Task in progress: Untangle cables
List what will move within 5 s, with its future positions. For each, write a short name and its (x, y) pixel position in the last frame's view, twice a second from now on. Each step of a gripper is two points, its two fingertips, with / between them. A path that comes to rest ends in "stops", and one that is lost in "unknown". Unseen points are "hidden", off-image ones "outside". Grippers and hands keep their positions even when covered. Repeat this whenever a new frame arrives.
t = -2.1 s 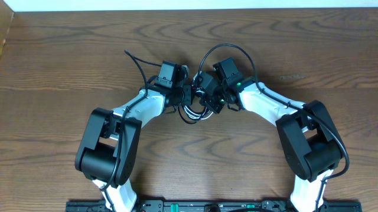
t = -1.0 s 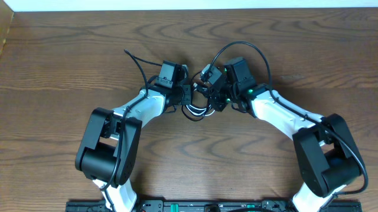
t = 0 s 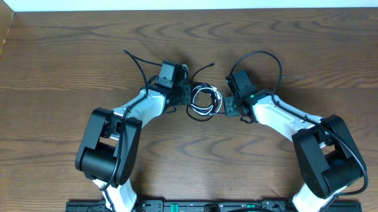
white cable: (206, 100) (205, 100) (205, 100) (204, 100) (204, 101) (204, 100) (205, 99) (208, 98) (208, 98) (209, 103) (210, 108)
black cable: (204, 98) (203, 98) (203, 98) (202, 99) (202, 100) (202, 99) (204, 97) (207, 95) (207, 95) (208, 101) (209, 107)
robot's left gripper: (187, 94)/(194, 94) (187, 94)/(194, 94) (187, 94)/(194, 94) (187, 94)/(194, 94) (187, 94)/(194, 94) (186, 94)/(194, 94) (186, 93)/(194, 94) (186, 93)/(195, 94) (186, 93)/(195, 94) (187, 94)/(193, 94) (196, 96)/(197, 97)
robot's right gripper: (230, 106)/(236, 105) (217, 90)/(223, 87) (210, 95)/(215, 92) (212, 99)/(215, 97) (210, 97)/(214, 95) (209, 94)/(209, 94) (209, 93)/(209, 93) (225, 85)/(225, 85) (223, 87)/(231, 84) (223, 91)/(224, 91) (219, 86)/(225, 84)

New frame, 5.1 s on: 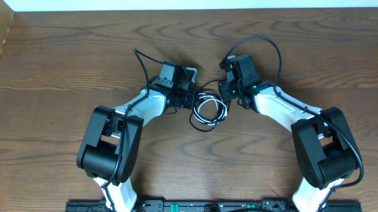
robot's left gripper: (198, 98)/(199, 98) (200, 98)/(201, 98) (199, 98)/(202, 99) (197, 99)/(204, 102) (193, 104)/(202, 105) (192, 106)/(200, 107) (191, 106)/(199, 107) stops
robot's right gripper: (219, 86)/(225, 84) (219, 103)/(224, 101) (219, 106)/(223, 104) (222, 112)/(225, 110) (223, 111)/(226, 109) (221, 110)/(225, 108) (222, 109)/(225, 107) (222, 106)/(223, 106) (223, 104)/(223, 104) (225, 91)/(225, 91) (221, 103)/(226, 100)

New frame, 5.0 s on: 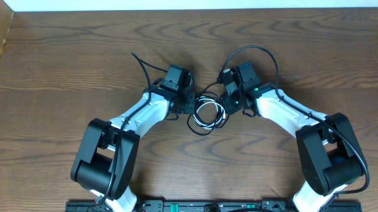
white cable: (210, 112) (210, 112) (208, 112) (207, 112) (208, 112) (209, 112) (209, 112) (204, 105) (201, 100) (201, 96) (201, 95)
black cable: (209, 111) (209, 111) (207, 111) (207, 111) (209, 111) (209, 111) (209, 111) (205, 106) (203, 102) (201, 100) (201, 99)
robot's left gripper: (189, 104)/(198, 105) (189, 104)/(198, 105) (189, 104)/(198, 105) (189, 104)/(198, 105) (190, 104)/(198, 105) (188, 108)/(197, 108) (188, 110)/(196, 110) (194, 107)/(194, 107) (193, 88)/(193, 88) (203, 84)/(203, 84) (203, 84)/(203, 84)
robot's right gripper: (221, 103)/(226, 100) (221, 108)/(224, 106) (221, 108)/(224, 106) (222, 101)/(222, 101) (221, 91)/(221, 91) (220, 91)/(222, 90) (219, 92)/(223, 89) (217, 93)/(225, 89) (213, 93)/(224, 87) (207, 97)/(217, 91) (202, 99)/(209, 92)

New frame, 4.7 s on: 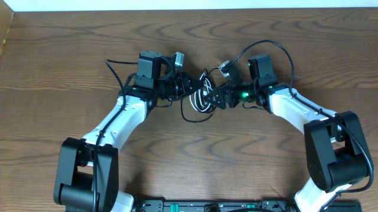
robot's left gripper: (203, 84)/(204, 84) (202, 84)/(203, 83) (203, 83)/(204, 83) (203, 84)/(204, 83) (203, 84)/(204, 83) (202, 83)/(203, 82) (197, 85)/(203, 79) (189, 87)/(199, 81) (190, 82)/(205, 76) (199, 85)/(211, 80) (204, 84)/(213, 80)
robot's right gripper: (205, 98)/(214, 91) (202, 99)/(207, 91) (198, 99)/(203, 93) (200, 98)/(207, 91) (196, 98)/(203, 92) (198, 94)/(198, 94) (203, 90)/(203, 90) (201, 94)/(201, 94) stops

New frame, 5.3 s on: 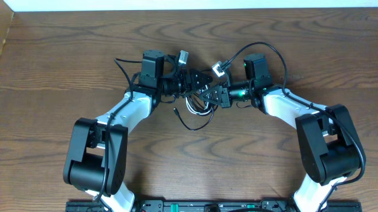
white cable: (199, 97) (201, 96) (203, 94) (204, 97) (205, 100) (206, 100) (210, 104) (211, 102) (212, 97) stops
black cable: (199, 102) (200, 101) (201, 99) (203, 102) (205, 105) (205, 106) (215, 107) (219, 106) stops
robot's left gripper: (205, 84)/(212, 80) (208, 83)/(210, 82) (208, 83)/(209, 82) (209, 83)/(209, 83) (210, 85)/(210, 84) (204, 89)/(212, 82) (196, 97)/(207, 90) (198, 93)/(207, 87) (204, 87)/(204, 86) (204, 87)/(204, 86) (208, 82)/(208, 81)
robot's right gripper: (200, 97)/(200, 97) (199, 99)/(200, 98) (213, 98)/(213, 87) (208, 100)/(210, 91) (199, 103)/(199, 101) (201, 101)/(201, 101) (207, 95)/(207, 95) (208, 96)/(208, 96) (204, 100)/(207, 96) (204, 103)/(208, 95) (200, 105)/(203, 98)

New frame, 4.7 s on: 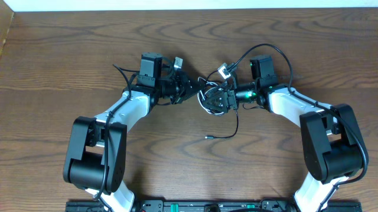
white cable: (211, 97) (211, 98) (212, 95) (213, 91) (213, 87) (213, 85) (212, 82) (221, 94) (231, 78) (238, 66) (238, 79)
black cable: (220, 105) (220, 106) (219, 103) (219, 101) (218, 98) (217, 95) (215, 91) (224, 96) (231, 79) (237, 66) (242, 77)
robot's left gripper: (204, 87)/(205, 86) (208, 82)/(208, 81) (198, 87)/(205, 81) (192, 96)/(202, 89) (202, 97)/(211, 92) (207, 95)/(208, 95) (193, 81)/(194, 81) (177, 74)/(178, 73) (167, 85)/(176, 81) (169, 86)/(180, 82) (163, 94)/(175, 88)
robot's right gripper: (204, 103)/(208, 95) (200, 103)/(200, 103) (208, 93)/(208, 93) (207, 88)/(207, 88) (205, 87)/(205, 87) (211, 83)/(211, 83) (239, 79)/(239, 79) (250, 84)/(250, 84) (247, 75)/(247, 75) (243, 51)/(243, 51) (244, 60)/(244, 60)

